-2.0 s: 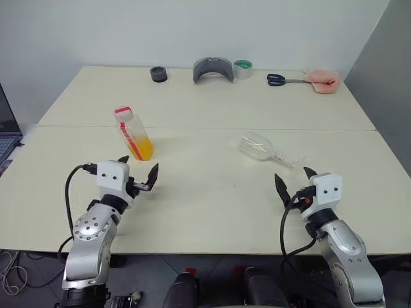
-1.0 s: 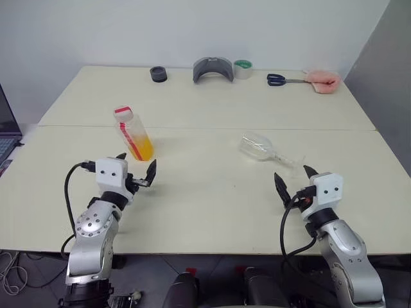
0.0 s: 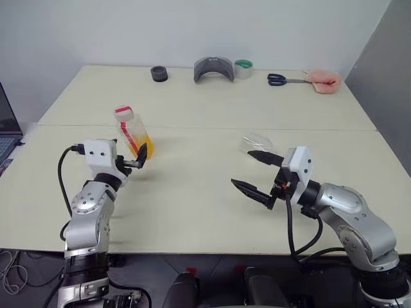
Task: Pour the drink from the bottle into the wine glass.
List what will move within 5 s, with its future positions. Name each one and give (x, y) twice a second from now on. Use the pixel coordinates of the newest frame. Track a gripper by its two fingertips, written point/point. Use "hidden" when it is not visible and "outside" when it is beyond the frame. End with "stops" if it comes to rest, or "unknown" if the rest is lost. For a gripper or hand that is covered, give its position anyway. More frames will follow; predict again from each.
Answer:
clear bottle with orange drink: (135, 135) (135, 135) (135, 135) (135, 135) (136, 135) (156, 140) (205, 155) (225, 158) stops
white bottle cap with red stripe: (123, 114) (123, 114) (123, 114) (124, 113) (127, 113) (146, 118) (204, 133) (226, 138) stops
left gripper: (116, 139)/(146, 143) (116, 127)/(146, 130) (119, 122)/(149, 125) (121, 119)/(149, 122) (122, 118)/(145, 120) (145, 121)/(166, 126) (207, 139)/(221, 148) (230, 143)/(240, 156) stops
right gripper: (231, 179)/(247, 152) (228, 180)/(243, 152) (228, 182)/(243, 153) (228, 181)/(243, 153) (228, 178)/(243, 150) (229, 173)/(246, 146) (239, 169)/(258, 144) (213, 151)/(232, 125) (211, 142)/(231, 120) (216, 142)/(223, 128) (226, 144)/(231, 122)

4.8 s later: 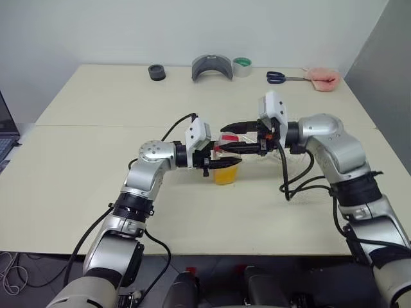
white bottle cap with red stripe: (229, 141) (226, 136) (231, 134) (231, 135) (231, 135) (232, 135) (232, 134) (232, 133) (232, 132) (233, 137) (233, 136)
right gripper: (219, 147)/(220, 130) (236, 139)/(247, 110) (209, 134)/(234, 112) (214, 138)/(232, 115) (219, 142)/(230, 118) (227, 141)/(235, 112) (221, 138)/(237, 115) (215, 136)/(240, 118) (215, 133)/(239, 121) (222, 142)/(232, 127) (226, 145)/(235, 121)

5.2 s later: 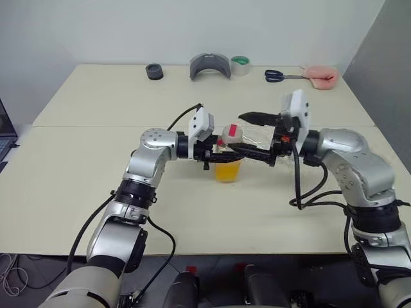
right gripper: (227, 145)/(238, 116) (215, 140)/(235, 114) (223, 136)/(244, 112) (227, 137)/(249, 113) (229, 138)/(250, 113) (226, 138)/(246, 113) (224, 138)/(244, 113) (226, 137)/(247, 114) (228, 138)/(248, 114) (228, 139)/(249, 114) (229, 142)/(249, 116)

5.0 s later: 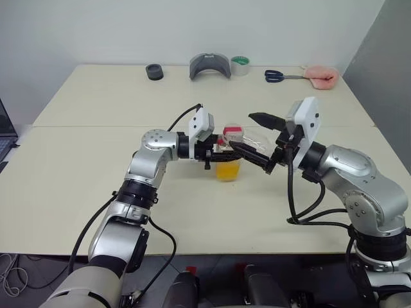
clear bottle with orange drink: (229, 155) (231, 155) (231, 155) (231, 155) (229, 154) (219, 149) (185, 128) (132, 122) (125, 124) stops
white bottle cap with red stripe: (233, 132) (234, 132) (234, 132) (244, 122) (278, 119) (335, 169) (337, 176) hidden (337, 176) stops
left gripper: (236, 141)/(245, 155) (237, 141)/(247, 155) (238, 141)/(247, 155) (238, 141)/(247, 155) (235, 139)/(245, 153) (223, 133)/(235, 146) (183, 113)/(199, 121) (121, 106)/(141, 108) (110, 109)/(139, 112) (111, 127)/(141, 130) (122, 156)/(149, 162)
right gripper: (229, 142)/(249, 116) (225, 138)/(244, 114) (222, 137)/(240, 116) (232, 125)/(247, 111) (266, 119)/(280, 112) (320, 166)/(336, 162) (293, 156)/(319, 144) (204, 153)/(220, 128) (185, 152)/(202, 126) (185, 152)/(202, 126) (208, 163)/(224, 135)

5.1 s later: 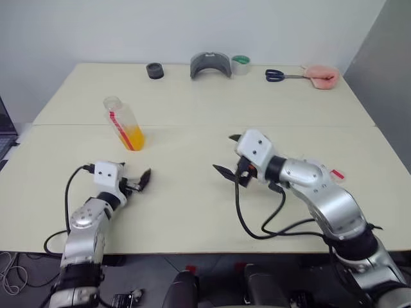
clear bottle with orange drink: (125, 124) (125, 124) (125, 124) (123, 125) (118, 127) (120, 127) (128, 127) (116, 130) (119, 130) (118, 131) (115, 130)
white bottle cap with red stripe: (337, 176) (337, 176) (337, 176) (336, 175) (331, 173) (332, 174) (337, 179) (328, 173) stops
clear wine glass: (266, 150) (266, 150) (266, 149) (266, 145) (258, 131) (244, 126) (255, 142) (225, 119) (224, 125) (226, 133) (207, 130)
left gripper: (124, 162)/(151, 169) (184, 157)/(201, 177) (197, 154)/(213, 176) (206, 156)/(221, 179) (204, 157)/(220, 178) (201, 160)/(217, 180) (202, 162)/(217, 184) (189, 155)/(205, 173) (170, 160)/(185, 179) (165, 156)/(180, 175) (150, 148)/(170, 165)
right gripper: (213, 165)/(229, 137) (266, 162)/(281, 146) (269, 156)/(278, 148) (270, 148)/(274, 145) (258, 137)/(262, 135) (242, 136)/(246, 135) (254, 155)/(258, 153) (223, 132)/(228, 130) (220, 135)/(226, 135) (219, 142)/(225, 143) (201, 141)/(209, 140)

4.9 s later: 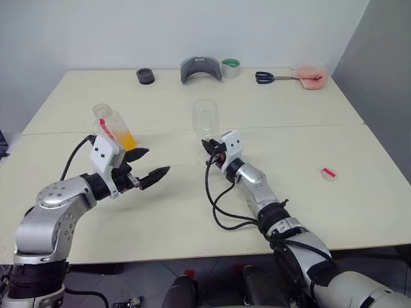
clear bottle with orange drink: (115, 130) (115, 130) (115, 130) (115, 130) (117, 130) (126, 126) (126, 125) (127, 125) (127, 124) (134, 120) (164, 98)
white bottle cap with red stripe: (328, 174) (328, 174) (328, 174) (328, 174) (330, 175) (336, 178) (337, 179) stops
clear wine glass: (207, 130) (207, 133) (207, 133) (207, 133) (208, 133) (216, 133) stops
left gripper: (150, 150)/(170, 166) (150, 142)/(171, 160) (152, 139)/(174, 157) (157, 134)/(179, 154) (155, 141)/(177, 157) (117, 162)/(146, 166) (104, 140)/(134, 145) (112, 131)/(139, 136) (113, 123)/(140, 128) (124, 118)/(144, 122) (154, 96)/(172, 104)
right gripper: (202, 140)/(209, 139) (198, 144)/(212, 141) (191, 147)/(216, 137) (205, 157)/(224, 147) (221, 184)/(236, 164) (223, 187)/(236, 160) (218, 186)/(229, 156) (215, 187)/(227, 155) (215, 190)/(226, 158) (216, 184)/(229, 153) (226, 159)/(245, 133)

